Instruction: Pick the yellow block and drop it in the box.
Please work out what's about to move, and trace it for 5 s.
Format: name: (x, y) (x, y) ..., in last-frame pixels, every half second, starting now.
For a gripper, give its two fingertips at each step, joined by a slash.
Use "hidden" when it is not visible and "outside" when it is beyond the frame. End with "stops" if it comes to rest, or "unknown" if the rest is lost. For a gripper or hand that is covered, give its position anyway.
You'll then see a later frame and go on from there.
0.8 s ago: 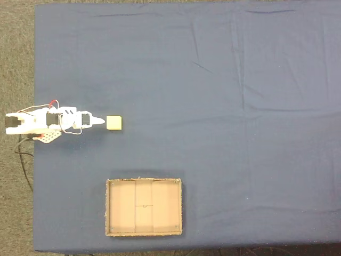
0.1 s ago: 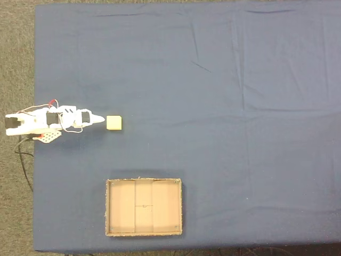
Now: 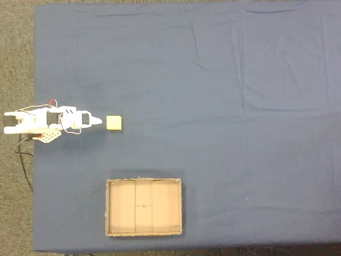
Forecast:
yellow block: (114, 123) (114, 123) (114, 123) (115, 123) (119, 147) (123, 177) (127, 207) (131, 212) (136, 218) stops
gripper: (104, 121)/(103, 121) (101, 126)/(79, 127) (110, 126)/(92, 128) (113, 125)/(103, 126) (117, 160)/(111, 158) (135, 192)/(127, 188) (123, 209)/(114, 203) (122, 181)/(115, 176) (100, 124)/(100, 124) (106, 122)/(106, 122) (105, 127)/(105, 127)

